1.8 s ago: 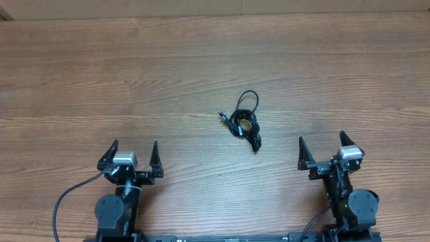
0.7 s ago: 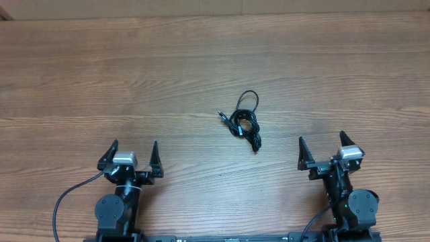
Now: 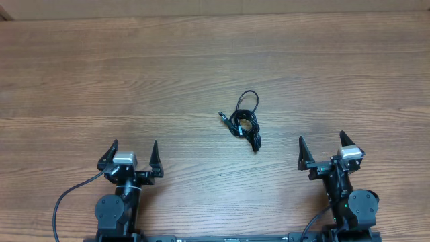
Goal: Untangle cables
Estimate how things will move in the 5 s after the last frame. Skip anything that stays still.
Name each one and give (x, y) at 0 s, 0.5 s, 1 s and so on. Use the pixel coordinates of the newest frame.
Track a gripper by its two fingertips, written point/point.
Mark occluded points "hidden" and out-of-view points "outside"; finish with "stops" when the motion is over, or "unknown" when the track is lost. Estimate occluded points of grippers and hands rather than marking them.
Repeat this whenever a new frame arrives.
robot's left gripper: (119, 141)/(155, 142) (119, 141)/(155, 142) (119, 141)/(155, 142) (119, 141)/(155, 142) (119, 141)/(155, 142) (119, 146)/(154, 145) (116, 137)/(153, 137) (141, 115)/(176, 119) (193, 113)/(226, 124) (204, 128)/(235, 124) (211, 135)/(240, 127)

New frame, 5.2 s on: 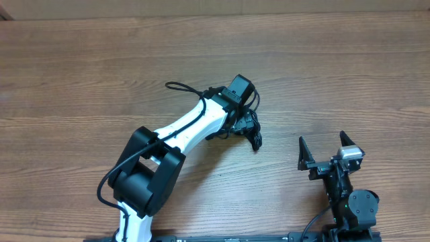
black cable bundle: (246, 124) (252, 125) (254, 127) (234, 135) (213, 136) (200, 129) (196, 126) (196, 126) (196, 126) (202, 130) (236, 120)
robot's left gripper: (215, 131)/(243, 122) (223, 135)/(253, 128) (223, 136)/(251, 127) (204, 146)/(232, 137) (155, 131)/(185, 133) (175, 114)/(206, 115) (186, 132)/(218, 136) (184, 140)/(215, 141) (187, 138)/(214, 139) (196, 143)/(197, 143) (225, 138)/(226, 139)

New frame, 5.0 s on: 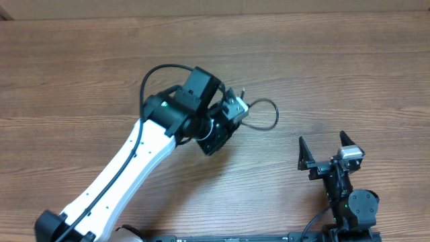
black cable bundle: (236, 120) (249, 148) (259, 124) (274, 129) (278, 140) (280, 148) (280, 148) (284, 154) (292, 157) (298, 158) (293, 149)
robot's left gripper: (225, 138)/(226, 139) (226, 163)/(226, 164) (241, 143)/(241, 144) (262, 149)/(262, 150) (265, 154)/(265, 156) (270, 167)/(269, 168) (271, 165)/(271, 166) (276, 172)/(275, 174) (278, 173)/(278, 174) (285, 184)/(284, 185) (287, 167)/(287, 169)
robot's right gripper: (303, 137)/(340, 132) (294, 141)/(326, 132) (291, 155)/(323, 138) (278, 170)/(303, 145) (276, 173)/(299, 144) (287, 156)/(308, 137) (283, 163)/(303, 141) (280, 169)/(299, 143) (283, 165)/(303, 142) (293, 150)/(317, 135) (305, 141)/(330, 142)

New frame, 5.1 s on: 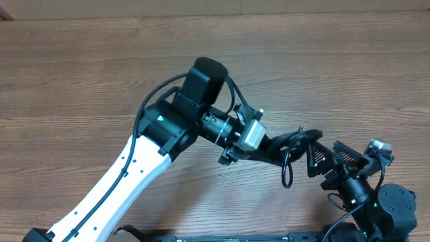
black cable bundle: (292, 147) (292, 120) (297, 120) (305, 124) (315, 134) (312, 136) (310, 138) (272, 106) (279, 124) (290, 138) (293, 137)
robot's left gripper: (284, 163)/(283, 164) (279, 140)/(279, 141) (272, 128)/(272, 128) (286, 145)/(286, 146) (290, 157)/(291, 158) (289, 156)/(290, 157) (291, 158)/(292, 159) (264, 128)/(264, 128) (269, 143)/(269, 144) (278, 157)/(278, 158) (281, 158)/(281, 159)
robot's right gripper: (309, 139)/(334, 142) (301, 142)/(325, 137) (292, 150)/(316, 137) (290, 154)/(309, 140) (297, 149)/(305, 143) (317, 142)/(319, 142) (320, 140)/(337, 144) (299, 144)/(315, 136) (288, 160)/(297, 148) (294, 153)/(306, 139) (299, 147)/(300, 146)

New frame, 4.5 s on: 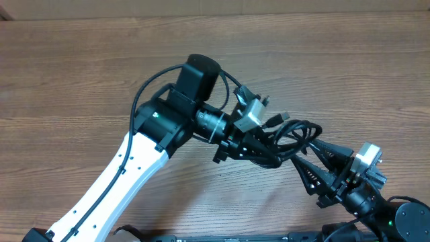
black cable bundle: (290, 138) (293, 137) (296, 136) (298, 134) (294, 130) (280, 118) (282, 120) (292, 125) (298, 127) (305, 130) (312, 137)
robot's left gripper: (278, 157)/(278, 158) (281, 158)/(281, 159) (282, 156)/(282, 157) (283, 153)/(283, 154) (279, 146)/(279, 147) (269, 135)/(269, 136) (272, 147)/(273, 148) (276, 146)/(276, 147) (281, 153)/(281, 154) (285, 147)/(285, 151) (268, 116)/(284, 155)
robot's right gripper: (294, 153)/(306, 139) (299, 147)/(300, 146) (301, 145)/(301, 145) (323, 144)/(323, 144) (347, 150)/(347, 150) (334, 141)/(364, 157) (299, 142)/(323, 136) (305, 138)/(313, 141) (306, 138)/(309, 144) (310, 140)/(310, 140) (320, 141)/(320, 141)

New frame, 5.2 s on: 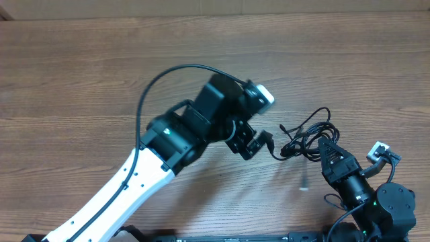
black cable bundle: (311, 140) (310, 137) (286, 147) (278, 159) (272, 167) (271, 171) (271, 170) (279, 159) (274, 167) (271, 177) (265, 169)
robot's left gripper: (245, 106)/(270, 136) (241, 108)/(266, 131) (250, 122)/(264, 148) (259, 133)/(261, 171) (266, 137)/(262, 175) (271, 137)/(265, 176) (262, 136)/(262, 176) (256, 136)/(257, 176) (271, 117)/(265, 163) (286, 141)/(275, 179) (280, 162)/(280, 162)
robot's right gripper: (321, 141)/(321, 141) (317, 138)/(317, 138) (295, 152)/(295, 152) (287, 161)/(287, 161) (282, 170)/(282, 170) (281, 175)/(281, 175) (281, 174)/(281, 174) (288, 160)/(288, 160) (283, 168)/(283, 168) (279, 177)/(279, 177) (278, 179)/(283, 167)

